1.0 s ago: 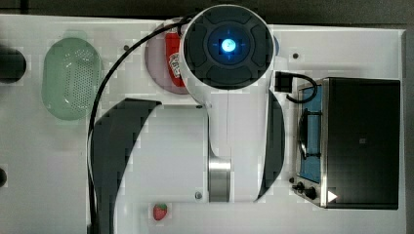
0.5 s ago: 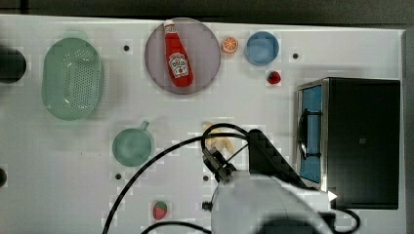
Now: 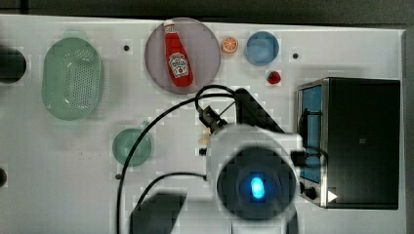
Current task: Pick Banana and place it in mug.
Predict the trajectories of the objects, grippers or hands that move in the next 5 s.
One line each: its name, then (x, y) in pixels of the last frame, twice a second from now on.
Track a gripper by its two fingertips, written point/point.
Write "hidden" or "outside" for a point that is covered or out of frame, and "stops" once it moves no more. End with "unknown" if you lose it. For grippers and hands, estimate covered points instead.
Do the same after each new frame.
yellow peeled toy banana: (218, 138) hidden hidden hidden hidden hidden hidden hidden hidden (125, 143) hidden
gripper: (243, 153)/(216, 122) (232, 159)/(208, 142) (226, 152)/(203, 139) (221, 151)/(199, 140) (215, 144)/(204, 138) (217, 147)/(207, 142) (228, 149)/(214, 141) (205, 153)/(188, 143) (125, 166)/(111, 155) (115, 163)/(105, 153) (136, 162)/(120, 141)

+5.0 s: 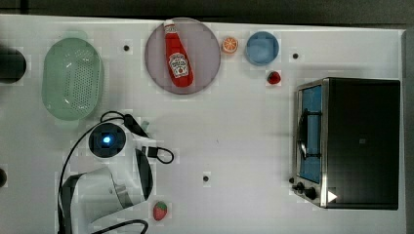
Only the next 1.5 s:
gripper: (137, 164)/(121, 142) (143, 156)/(125, 132) (168, 128)/(145, 89) (270, 155)/(250, 108)

